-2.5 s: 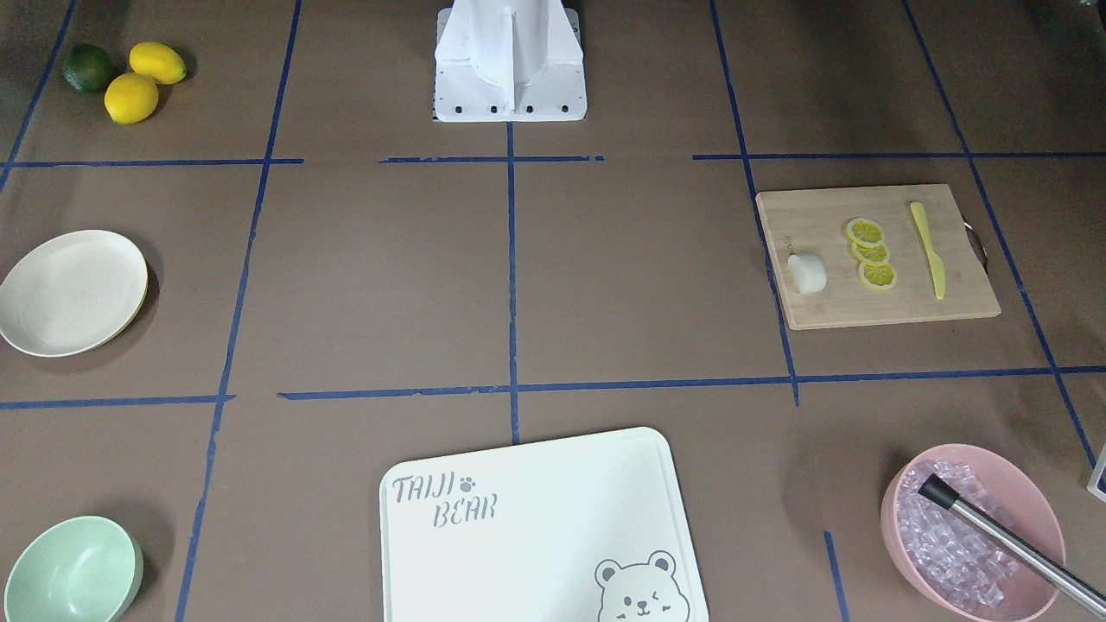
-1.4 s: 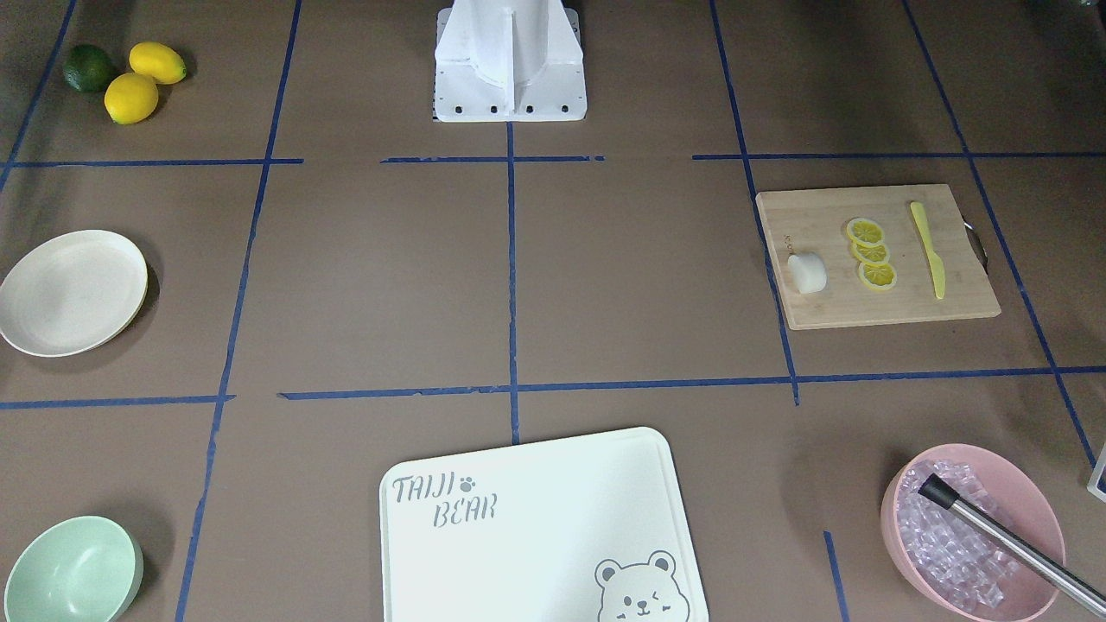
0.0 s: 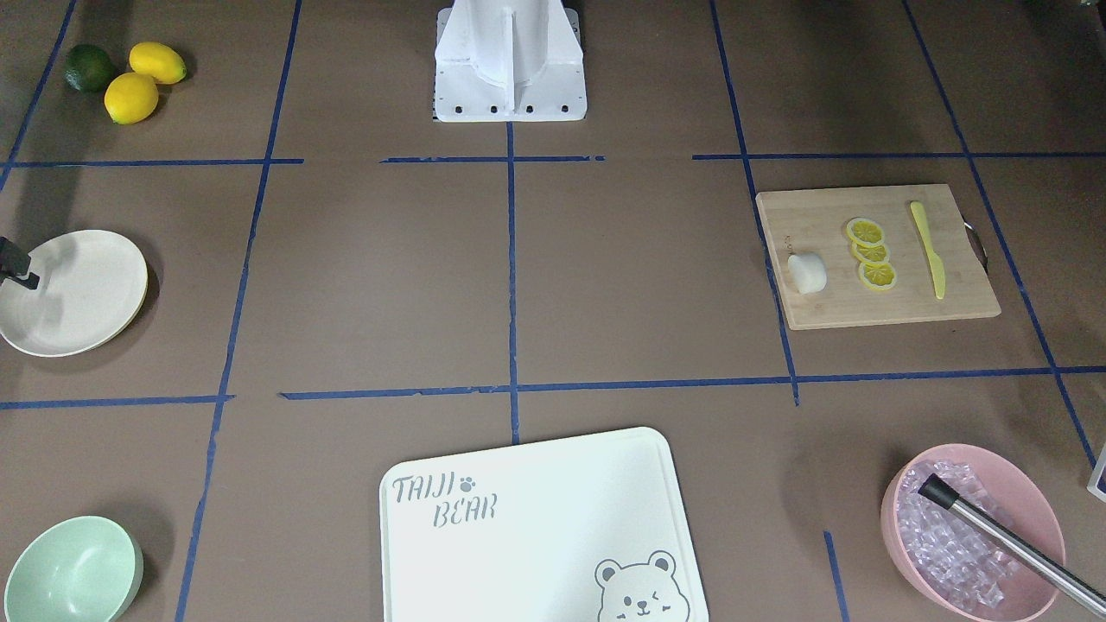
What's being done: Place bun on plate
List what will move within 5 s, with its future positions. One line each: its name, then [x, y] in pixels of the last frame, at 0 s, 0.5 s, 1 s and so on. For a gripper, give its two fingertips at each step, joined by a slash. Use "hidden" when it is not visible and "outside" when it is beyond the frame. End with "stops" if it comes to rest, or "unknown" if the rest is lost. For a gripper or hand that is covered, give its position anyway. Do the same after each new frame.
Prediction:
white round plate: [73, 292] [133, 287] [194, 281] [386, 279] [487, 279] [508, 280] [527, 282] stops
robot's left gripper: outside outside outside outside outside outside outside outside outside/[1104, 176] outside/[1104, 194] outside
robot's right gripper: [34, 283]/outside [23, 289]/[16, 290] [100, 288]/[96, 289] [338, 287]/[335, 288] [461, 270]/[458, 270] [467, 276]/[456, 277] [467, 289]/[418, 291] [308, 331]/[238, 341] [41, 322]/outside outside outside

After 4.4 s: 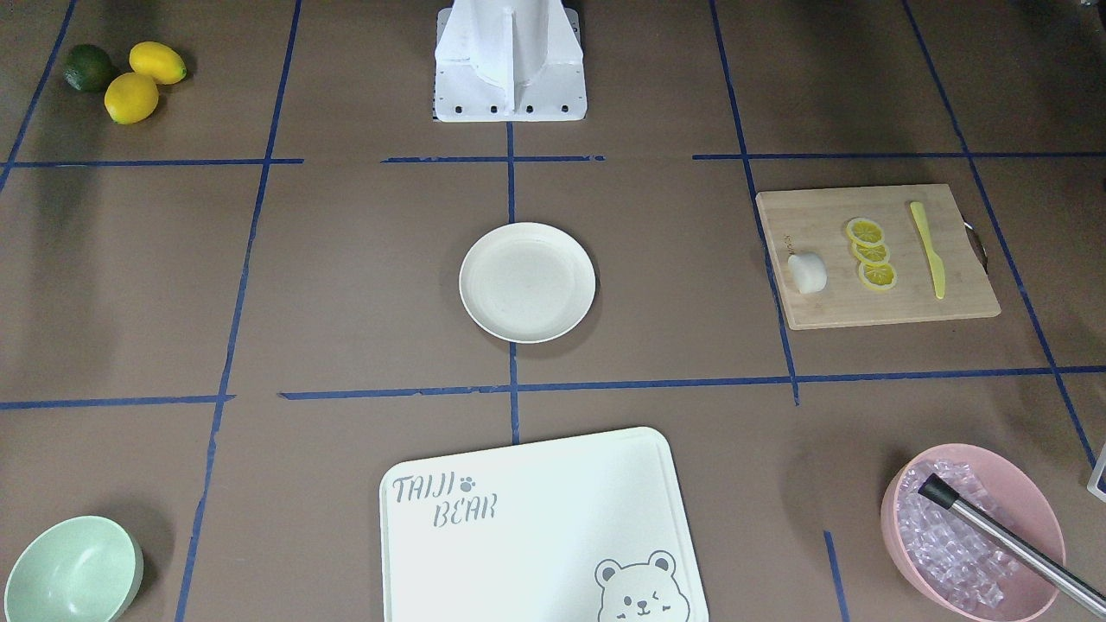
small white bun: [807, 273] [807, 273] [807, 273] [807, 273] [807, 273] [803, 272] [799, 272] [747, 273] [655, 276] [563, 278] [515, 279]
robot's left gripper: outside/[1103, 188] outside [1104, 236]/[1042, 220] [939, 251]/[884, 246] [845, 261]/[792, 263] [827, 265]/[777, 268] [798, 270]/[788, 271] [738, 267]/[731, 268] [577, 258]/[570, 260] [513, 275]/[502, 278] [520, 274]/[489, 280]

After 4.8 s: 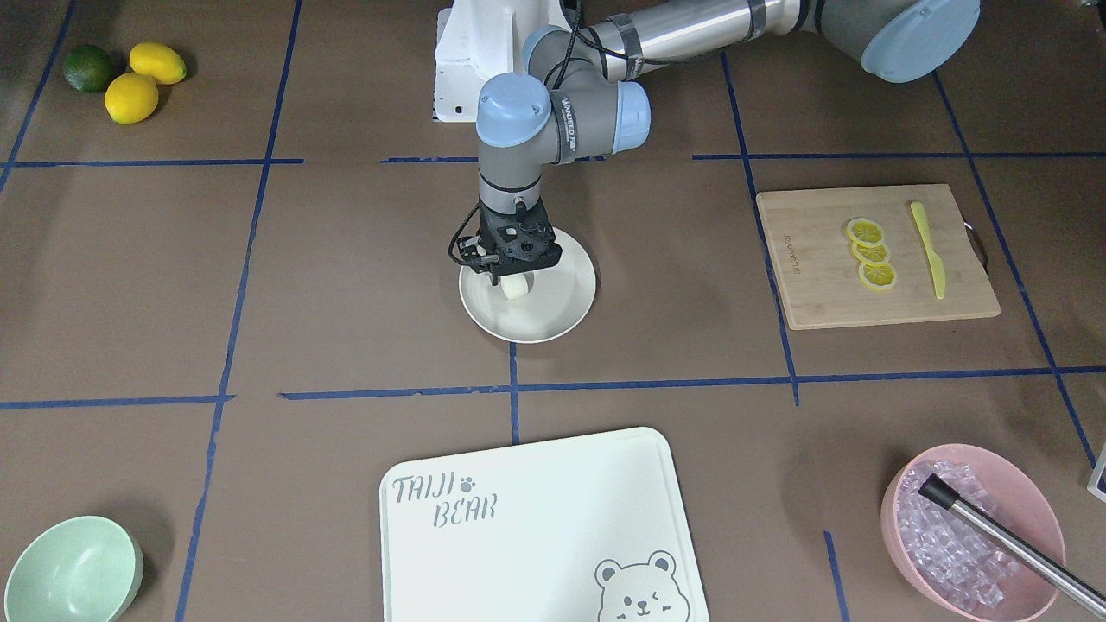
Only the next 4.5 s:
robot's left gripper: [515, 277]/[494, 281] [531, 261]/[477, 271] [574, 231]/[513, 241] [736, 217]/[671, 213] [959, 215]/[890, 199] outside/[1058, 192] outside outside stops

